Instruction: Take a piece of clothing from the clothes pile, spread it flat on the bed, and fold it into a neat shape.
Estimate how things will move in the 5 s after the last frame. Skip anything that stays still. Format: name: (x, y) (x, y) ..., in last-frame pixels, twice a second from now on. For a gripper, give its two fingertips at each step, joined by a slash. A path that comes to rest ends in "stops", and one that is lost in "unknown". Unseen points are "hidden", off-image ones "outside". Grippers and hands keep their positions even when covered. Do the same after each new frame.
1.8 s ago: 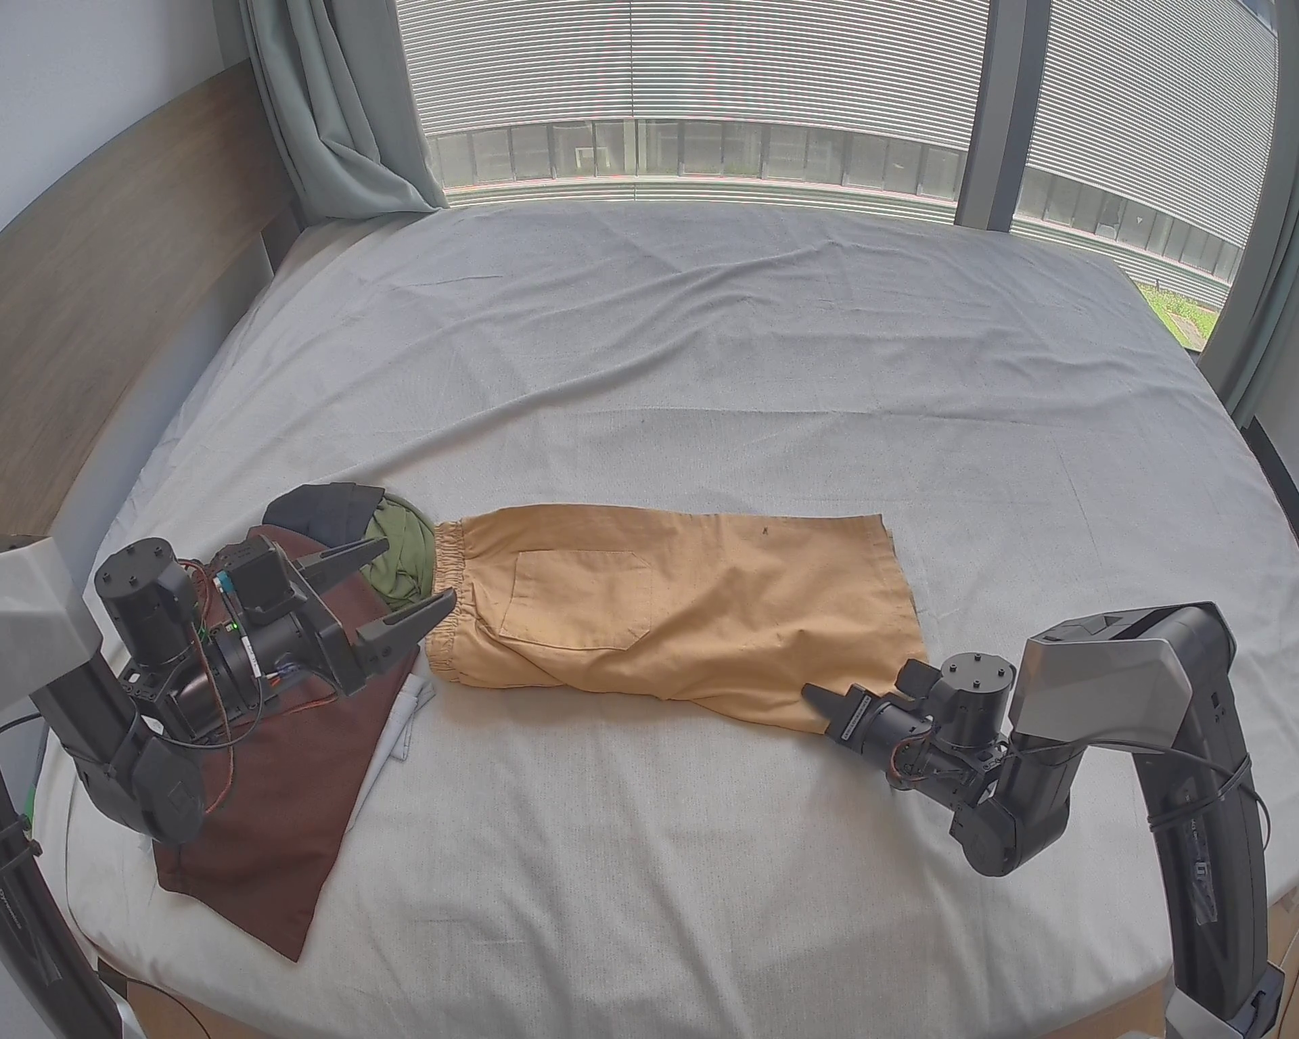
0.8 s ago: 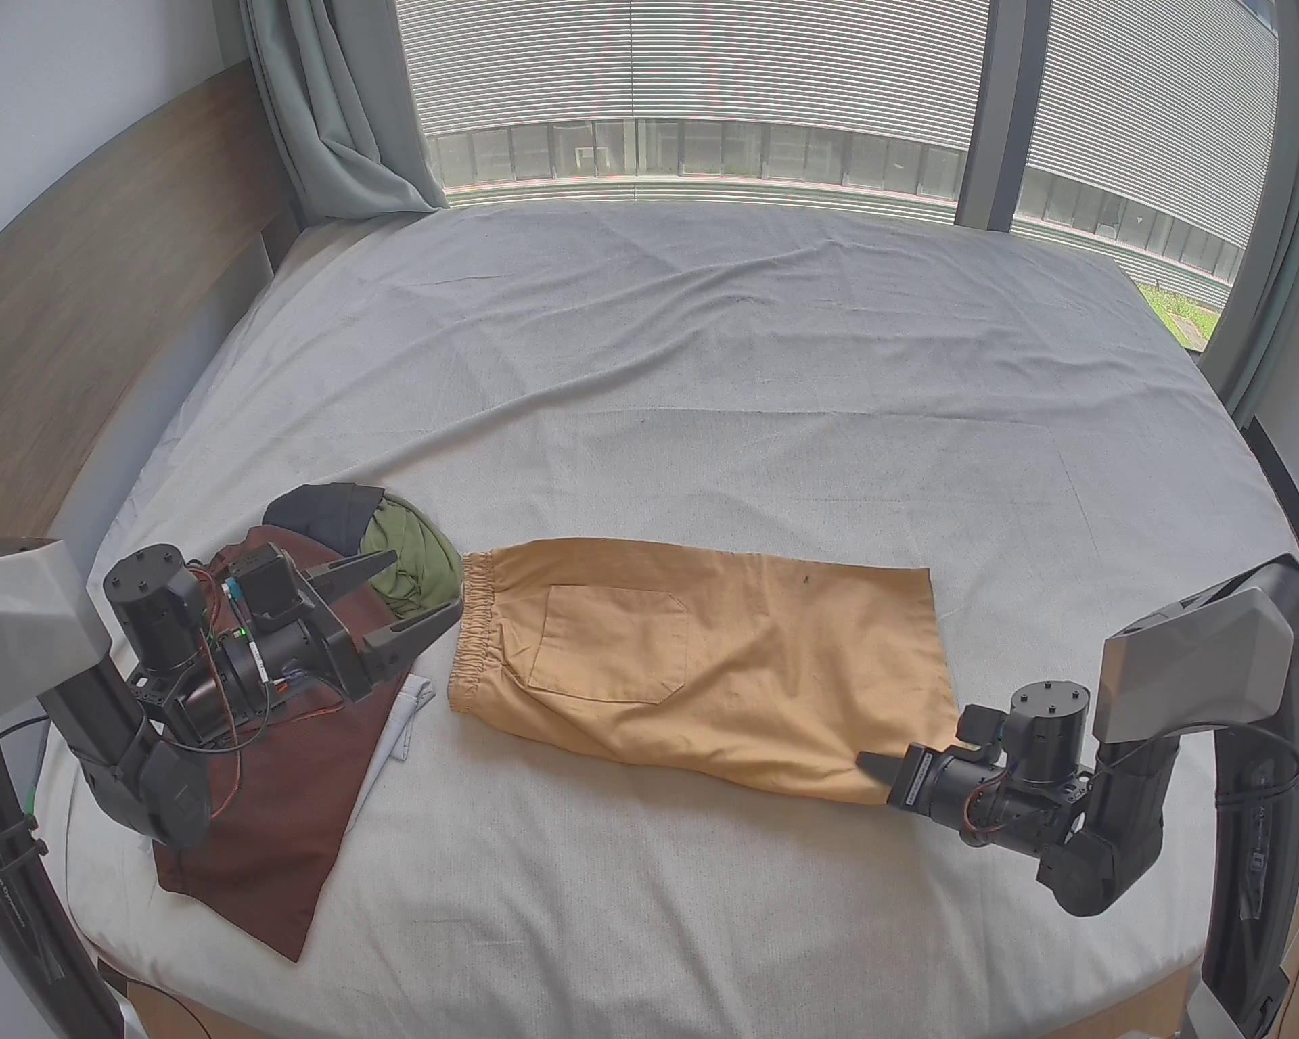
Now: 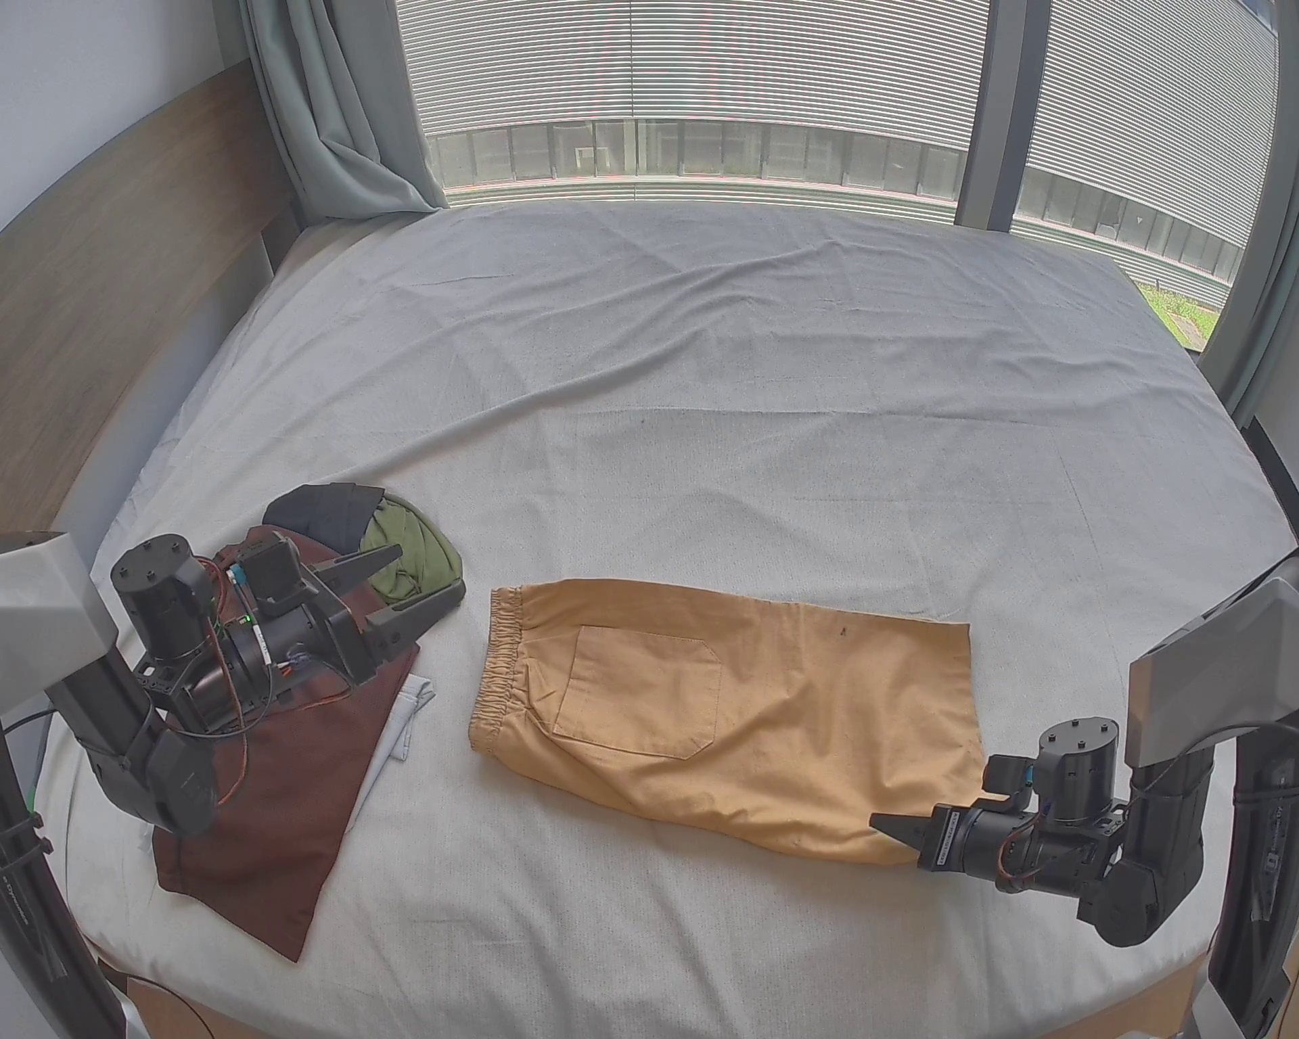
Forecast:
robot's left gripper: (401, 553)/(461, 589) (408, 577)/(466, 619) (418, 576)/(478, 608) (418, 575)/(475, 606) (424, 604)/(478, 628) (422, 634)/(473, 643) (435, 663)/(484, 663) (453, 709)/(503, 705) (481, 738)/(535, 721) (513, 736)/(559, 703) (523, 701)/(569, 665)
robot's right gripper: (875, 816)/(904, 819) (830, 903)/(898, 893) (797, 908)/(862, 881) (807, 754)/(864, 736) (833, 680)/(886, 674) (834, 680)/(888, 674) (836, 685)/(891, 679) (836, 689)/(891, 683) (831, 699)/(887, 692) (824, 709)/(881, 701) (822, 712)/(879, 705)

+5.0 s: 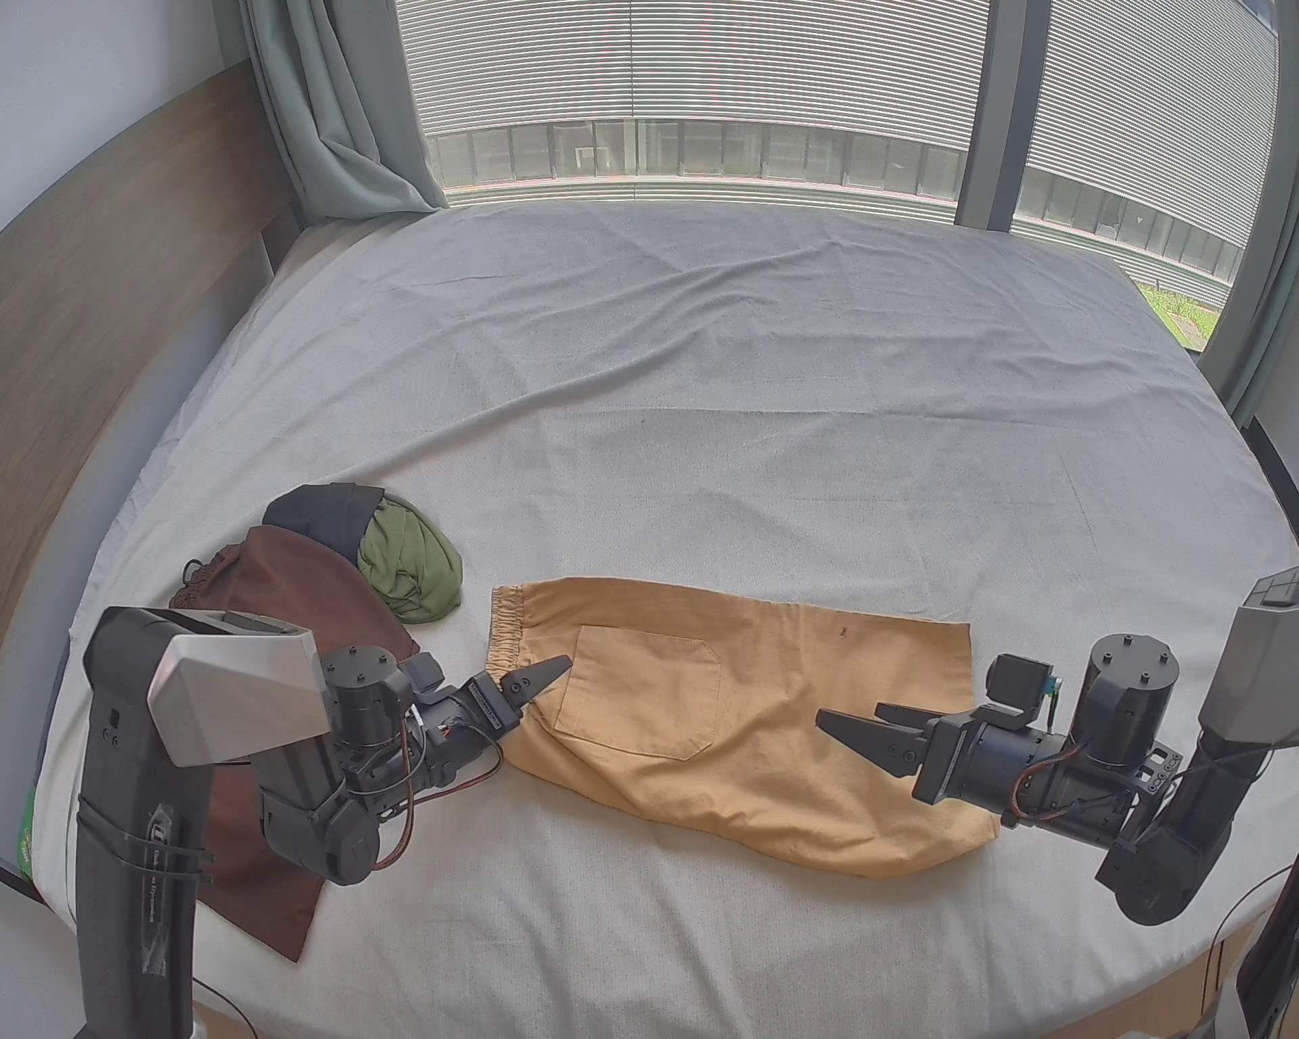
tan shorts: (741, 720) (737, 723) (728, 725) (694, 725) (661, 726) (626, 726) (615, 726) (631, 728) (655, 731) (677, 733) (691, 736)
robot's left gripper: (523, 701)/(569, 665) (534, 691)/(544, 685) (504, 700)/(514, 695) (473, 700)/(483, 697) (444, 678)/(454, 674) (394, 663)/(403, 658) (388, 665)/(398, 662) (438, 656)/(448, 655) (488, 650)/(499, 650) (564, 644)/(576, 644) (603, 651)/(616, 652)

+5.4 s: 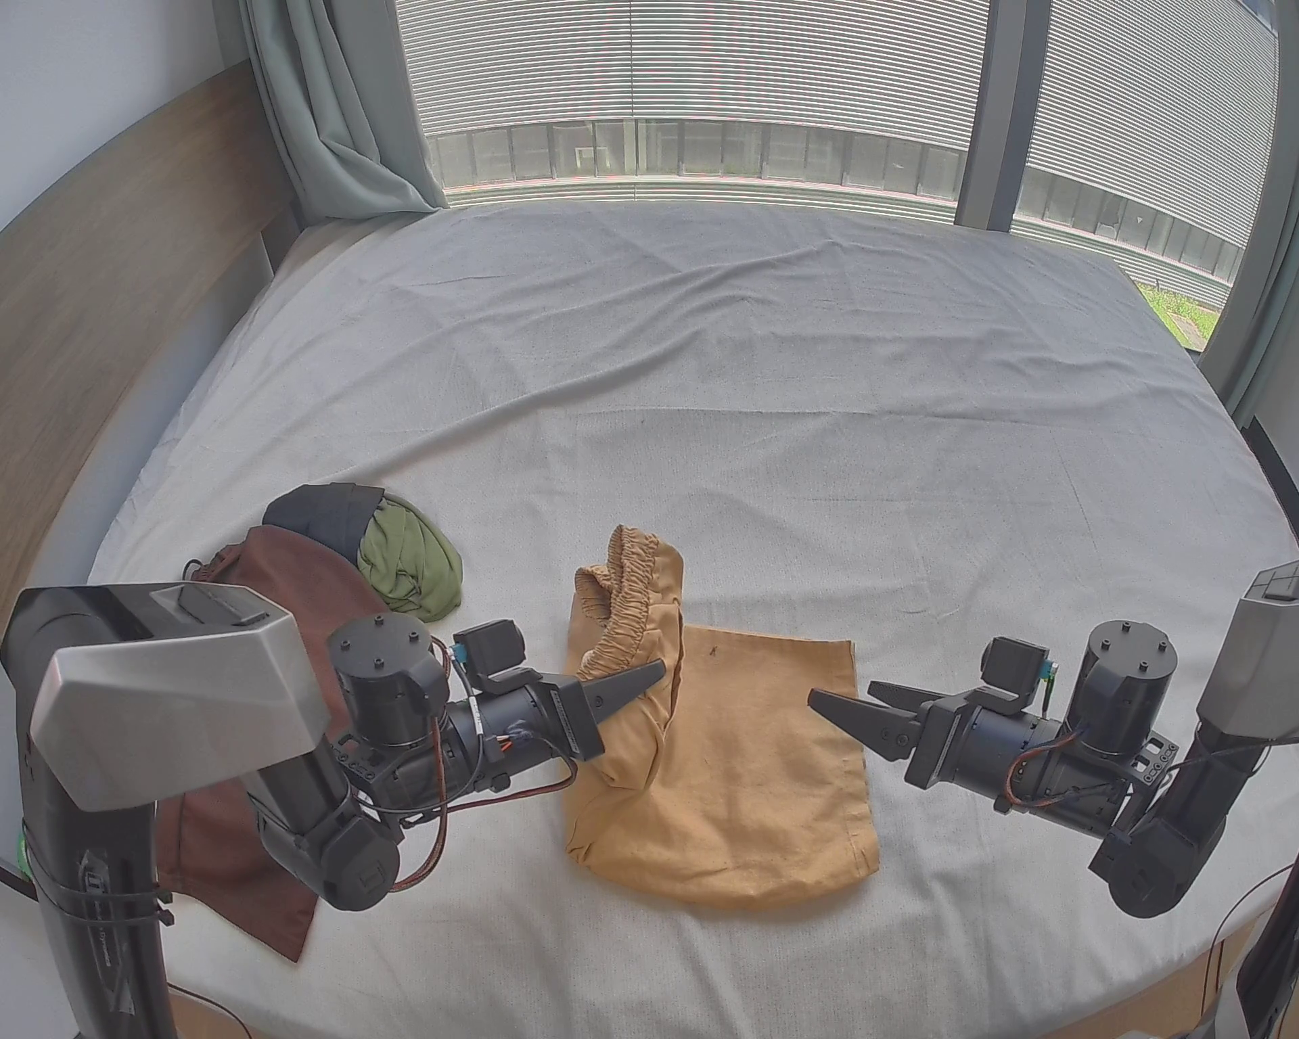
tan shorts: (702, 741) (712, 743) (721, 748) (727, 753) (729, 758) stops
robot's left gripper: (647, 669)/(660, 669) (686, 684)/(700, 685) (729, 696)/(743, 698) (752, 722)/(765, 725) (745, 722)/(794, 731) (731, 713)/(805, 725) (653, 671)/(729, 683) (532, 616)/(606, 631) (444, 630)/(509, 662) (406, 631)/(470, 693) (406, 645)/(467, 720)
robot's right gripper: (814, 693)/(872, 684) (814, 687)/(872, 679) (813, 681)/(871, 673) (819, 673)/(876, 667) (820, 671)/(877, 665) (820, 673)/(877, 668) (816, 682)/(874, 675) (813, 686)/(871, 679) (813, 689)/(871, 681) (815, 712)/(874, 704) (820, 771)/(881, 765)

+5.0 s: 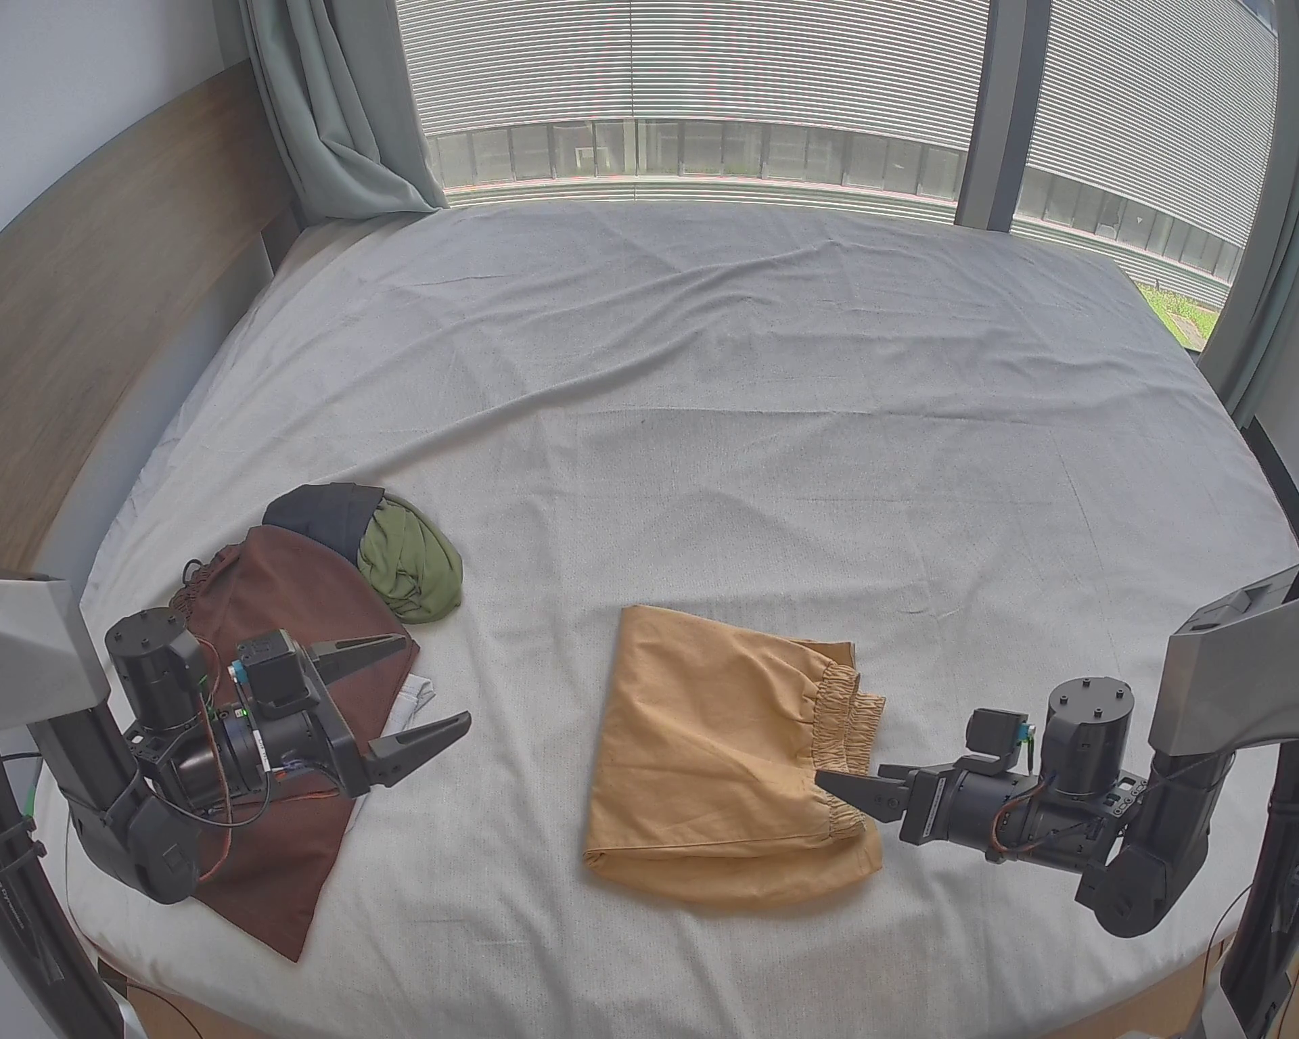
tan shorts: (731, 763) (731, 763) (731, 763) (731, 763) (731, 763) (730, 762) (727, 759) (725, 754) (721, 737) (716, 702) (717, 641)
robot's left gripper: (406, 645)/(467, 720) (410, 652)/(470, 727) (420, 664)/(479, 739) (423, 669)/(483, 746) stops
robot's right gripper: (820, 771)/(881, 765) (827, 794)/(889, 792) (824, 812)/(886, 814) (802, 808)/(860, 823) (770, 799)/(825, 824) (770, 798)/(825, 823) (794, 811)/(800, 814) (792, 797)/(799, 800) (781, 762)/(788, 765) (776, 684)/(782, 687) (789, 594)/(793, 598)

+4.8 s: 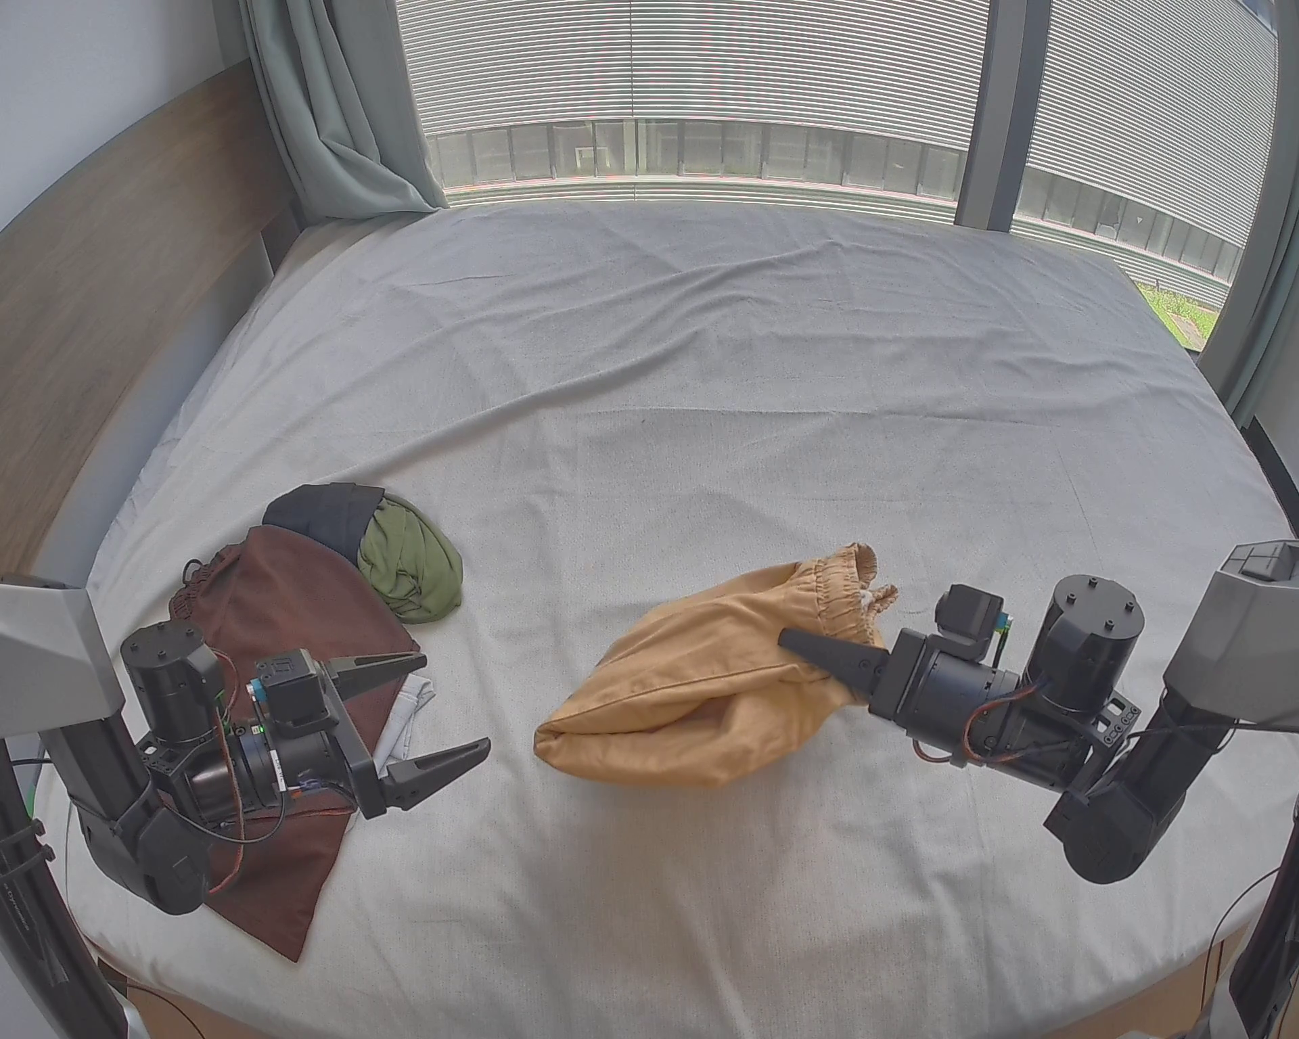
tan shorts: (714, 676) (724, 579) (731, 506) (732, 488) (731, 493) (732, 438) (731, 450) (727, 511) (725, 554) (727, 564) (727, 566)
robot's right gripper: (785, 633)/(789, 636) (794, 526)/(797, 531) (791, 461)/(795, 465) (784, 412)/(787, 417) (779, 451)/(782, 455) (781, 383)/(784, 388) (773, 382)/(776, 387) (770, 525)/(775, 529) (777, 590)/(782, 593) (766, 602)/(801, 626) (756, 679)/(801, 690)

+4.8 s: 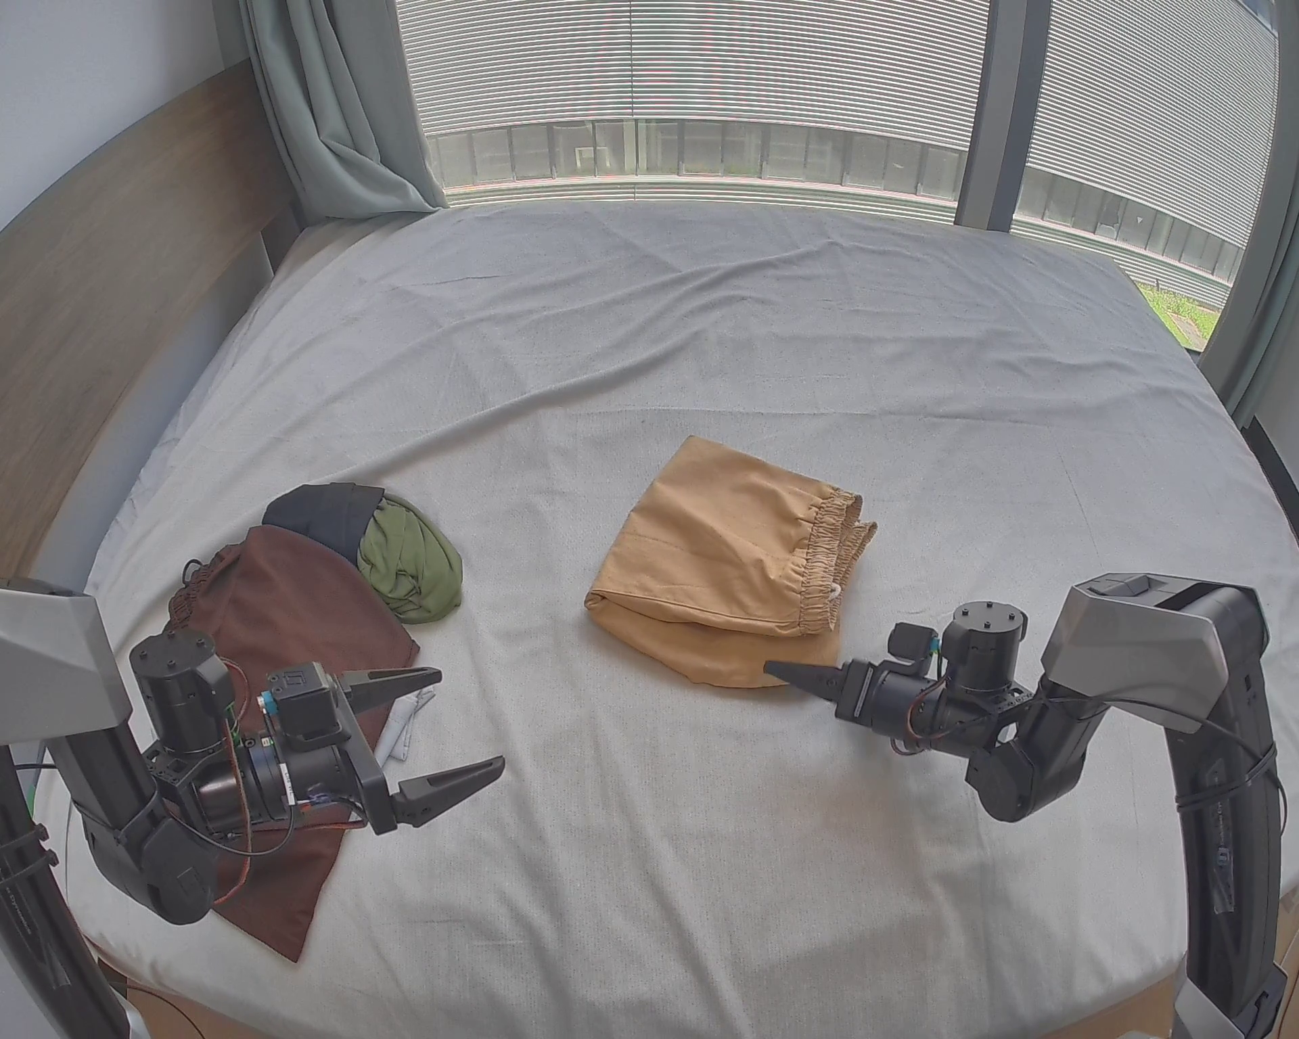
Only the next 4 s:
robot's left gripper: (441, 679)/(500, 764) (440, 677)/(500, 763) (440, 677)/(500, 762) (442, 680)/(501, 765) (479, 668)/(539, 777) (479, 696)/(545, 877) (241, 664)/(306, 840) (134, 812)/(208, 960) (72, 869)/(165, 931)
robot's right gripper: (769, 666)/(811, 682) (738, 591)/(780, 607) (738, 491)/(777, 517) (741, 578)/(782, 598) (781, 497)/(825, 517) (1031, 493)/(1069, 470) (1267, 666)/(1288, 589) (1219, 861)/(1278, 786) (1227, 868)/(1294, 809)

